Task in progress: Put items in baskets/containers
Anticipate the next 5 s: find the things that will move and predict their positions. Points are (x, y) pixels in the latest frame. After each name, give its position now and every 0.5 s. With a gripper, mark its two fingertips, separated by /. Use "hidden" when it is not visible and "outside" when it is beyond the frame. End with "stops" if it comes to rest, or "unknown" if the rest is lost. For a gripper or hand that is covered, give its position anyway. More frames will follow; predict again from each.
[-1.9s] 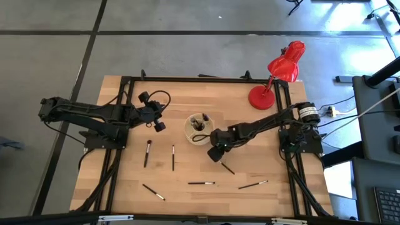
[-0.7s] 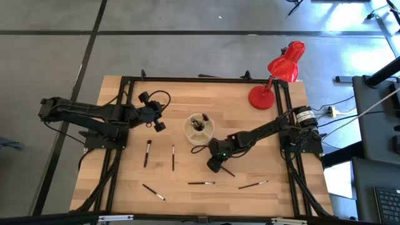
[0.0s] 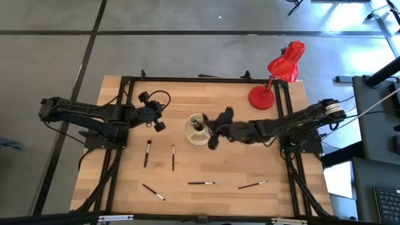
slim black makeup brush: (207, 124) (195, 117) (197, 121) (198, 122) (198, 122) (198, 122) (198, 122) (198, 122) (198, 122) (198, 122) hidden
thick black makeup brush: (148, 154) (148, 154) (148, 154) (148, 154) (148, 154) (148, 154) (151, 153) (169, 141) (192, 124) (200, 118) (201, 121)
robot's left gripper: (165, 105)/(166, 106) (165, 106)/(166, 107) (164, 105)/(164, 106) (159, 111)/(160, 112) (155, 136)/(157, 137) (146, 138)/(152, 141) (148, 142)/(149, 143) (169, 125)/(169, 125) (194, 110)/(194, 110) (204, 109)/(204, 110) (201, 113)/(201, 114)
robot's right gripper: (203, 122)/(203, 122) (191, 107)/(191, 107) (192, 117)/(194, 115) (205, 105)/(208, 101) (216, 107)/(219, 104) (216, 107)/(219, 103) (216, 107)/(219, 103) (221, 108)/(224, 103) (235, 100)/(239, 97) stops

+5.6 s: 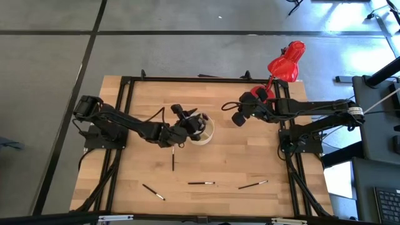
thin makeup brush with silver ferrule: (173, 157) (173, 157) (173, 157) (173, 157) (174, 157) hidden hidden hidden hidden hidden (184, 134)
robot's left gripper: (197, 109)/(200, 114) (188, 138)/(189, 144) (174, 137)/(178, 142) (170, 141)/(176, 147) (170, 142)/(176, 146) (168, 143)/(172, 145) (166, 143)/(166, 146) (167, 147)/(166, 150) (167, 146)/(165, 150) (166, 147)/(165, 147) (178, 123)/(178, 123)

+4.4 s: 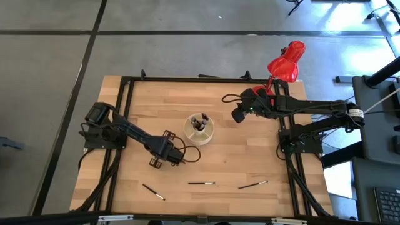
thin makeup brush with silver ferrule: hidden (183, 138) (189, 116) (186, 106) (189, 112) (193, 118) hidden hidden hidden hidden (194, 119)
robot's left gripper: (166, 148)/(166, 148) (175, 126)/(175, 126) (180, 104)/(180, 104) (176, 92)/(176, 92) (183, 99)/(183, 99) (186, 104)/(185, 104) (186, 103)/(185, 104) (188, 105)/(186, 105) (195, 107)/(195, 109) (186, 104)/(188, 109) (185, 99)/(188, 105)

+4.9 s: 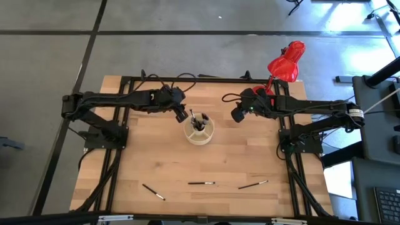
robot's left gripper: (182, 100)/(186, 105) (195, 114)/(197, 119) (180, 109)/(183, 114) (174, 111)/(178, 115) (193, 118)/(195, 124) (181, 130)/(182, 136) (167, 184)/(166, 189) (167, 199)/(165, 204) (165, 197)/(164, 200) (177, 184)/(177, 184) (188, 121)/(188, 121)
robot's right gripper: (236, 102)/(240, 99) (236, 101)/(240, 98) (236, 101)/(240, 98) (236, 102)/(240, 99) (236, 102)/(240, 99) (235, 105)/(239, 102) (232, 116)/(236, 113) (232, 130)/(235, 126) (231, 127)/(234, 123) (230, 123)/(232, 119) (227, 120)/(229, 115)

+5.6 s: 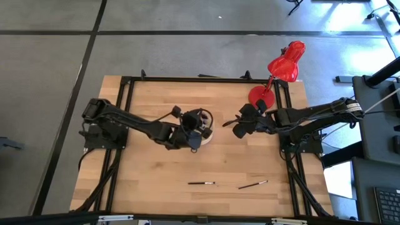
black and silver makeup brush: (202, 183) (202, 183) (202, 183) (202, 183) (202, 183) hidden hidden hidden hidden (206, 144) (203, 137)
robot's left gripper: (201, 108)/(202, 109) (202, 113)/(205, 115) (213, 143)/(214, 148) (218, 171)/(218, 175) (216, 181)/(215, 185) (215, 182)/(214, 186) (214, 184)/(213, 185) (216, 163)/(217, 164) (212, 143)/(212, 143) (212, 137)/(212, 137) (212, 136)/(212, 136)
robot's right gripper: (236, 115)/(239, 111) (235, 114)/(238, 110) (235, 110)/(239, 106) (239, 108)/(243, 104) (241, 109)/(245, 105) (241, 109)/(245, 105) (241, 110)/(245, 107) (234, 121)/(237, 117) (225, 142)/(224, 138) (213, 145)/(212, 141) (206, 146)/(205, 141)

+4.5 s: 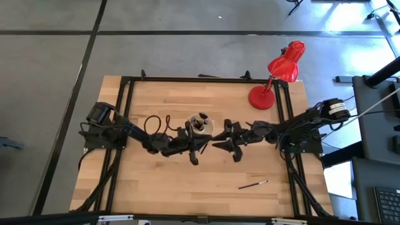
black and silver makeup brush: (206, 144) (203, 137) (199, 129) (197, 124) stops
long fine-tipped makeup brush: (253, 184) (253, 184) (253, 184) (253, 184) (253, 184) (253, 184) (253, 184) (253, 184) (253, 184) (249, 183) (244, 186)
robot's left gripper: (212, 137)/(212, 137) (212, 136)/(212, 136) (207, 127)/(208, 129) (193, 120)/(198, 128) (189, 125)/(194, 133) (189, 122)/(194, 130) (200, 124)/(203, 132) (201, 119)/(205, 127) (201, 119)/(205, 127) (205, 123)/(207, 132) (217, 152)/(215, 160)
robot's right gripper: (213, 145)/(212, 141) (206, 146)/(205, 141) (204, 133)/(204, 132) (198, 123)/(199, 121) (198, 123)/(201, 118) (218, 137)/(220, 131) (255, 172)/(256, 166) (267, 183)/(268, 177) (265, 185)/(266, 182) (265, 186)/(265, 186) (253, 183)/(253, 183)

